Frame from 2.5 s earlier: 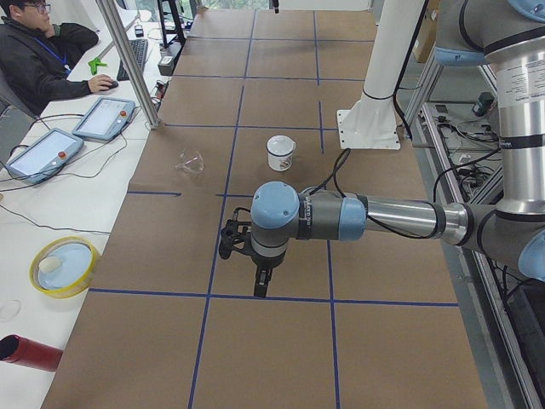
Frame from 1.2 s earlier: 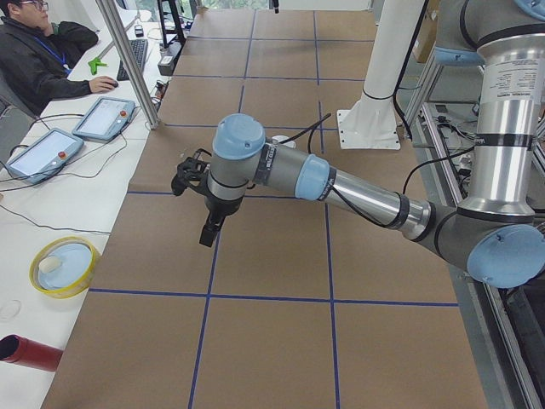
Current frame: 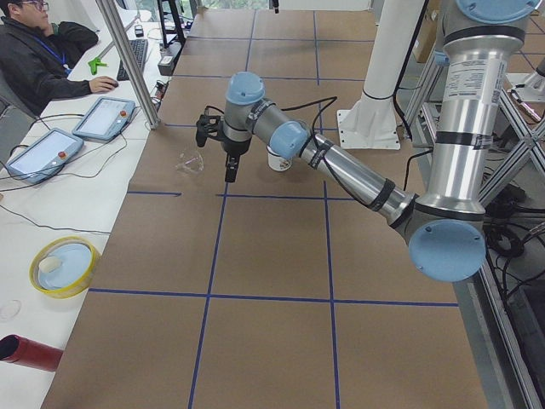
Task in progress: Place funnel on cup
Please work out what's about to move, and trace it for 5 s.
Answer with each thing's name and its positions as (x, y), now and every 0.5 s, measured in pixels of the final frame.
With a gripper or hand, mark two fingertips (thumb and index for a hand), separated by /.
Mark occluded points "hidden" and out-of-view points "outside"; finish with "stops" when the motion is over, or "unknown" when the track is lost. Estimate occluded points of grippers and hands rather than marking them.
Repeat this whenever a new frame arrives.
white round lid: hidden hidden hidden (280, 145) (280, 145) (280, 145) (280, 145) (280, 144) (281, 144) (281, 144) (286, 155)
hand on the right: (46, 31)/(43, 25) (46, 31)/(43, 25) (46, 31)/(43, 25) (46, 31)/(43, 25) (46, 31)/(43, 25) (46, 31)/(43, 25) (46, 31)/(43, 25) (45, 26)/(42, 20) (44, 22)/(39, 14) (44, 17)/(39, 9) (80, 28)/(79, 22)
robot's left gripper: (243, 165)/(243, 143) (266, 143)/(262, 126) (279, 143)/(273, 129) (279, 144)/(274, 129) (279, 145)/(274, 131) (279, 146)/(275, 132) (280, 146)/(275, 133) (281, 147)/(277, 133) (280, 145)/(278, 138) (281, 142)/(279, 136) (283, 137)/(283, 130)

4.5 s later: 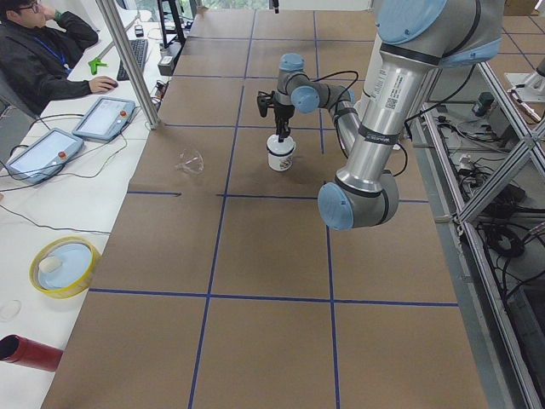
white round lid: (281, 143) (286, 155) (290, 166) (294, 175) (295, 178) (297, 182) stops
hand on the left: (109, 80)/(118, 83) (109, 80)/(117, 82) (108, 79)/(117, 82) (99, 72)/(108, 75) (78, 55)/(87, 59) (56, 38)/(66, 43) (49, 34)/(58, 38) outside outside outside outside
hand on the right: (43, 17)/(37, 9) (79, 27)/(78, 21) (115, 37)/(118, 34) (136, 43)/(142, 42) outside outside (68, 72)/(69, 77) stops
robot's left gripper: (281, 143)/(279, 137) (283, 136)/(282, 130) (292, 160)/(292, 153) (295, 179)/(293, 172) (297, 184)/(296, 178) (297, 183)/(295, 172) (291, 173)/(287, 155) (264, 146)/(256, 126) (234, 137)/(221, 118) (207, 150)/(192, 133) (194, 154)/(180, 141)

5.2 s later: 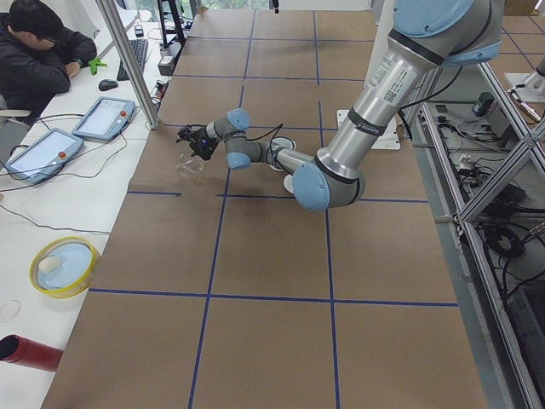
clear funnel: (191, 163) (188, 158) (185, 153) (194, 132) (209, 104) (234, 111) (260, 120) (284, 129) (283, 134) (282, 139) (282, 142)
robot's left gripper: (191, 157)/(177, 144) (187, 156)/(178, 147) (182, 149)/(181, 149) (176, 114)/(175, 114) (201, 90)/(201, 89) (232, 99)/(231, 98) (262, 109)/(262, 108) (281, 120)/(280, 119) (280, 128)/(279, 127) (278, 132)/(278, 131) (279, 134)/(279, 133)

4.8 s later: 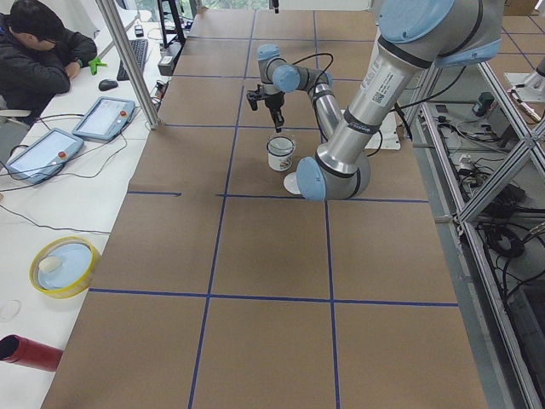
hand on the right: (68, 71)/(68, 78) (68, 71)/(68, 78) (68, 71)/(68, 78) (77, 68)/(78, 76) (89, 65)/(93, 71) (101, 62)/(108, 67) stops
robot's left gripper: (279, 133)/(279, 132) (279, 134)/(279, 134) (279, 135)/(279, 134) (279, 136)/(276, 129) (275, 135)/(272, 120) (256, 166)/(259, 148) (246, 212)/(254, 191) (259, 292)/(268, 264) (269, 318)/(273, 285) (265, 311)/(270, 278) (263, 309)/(269, 276)

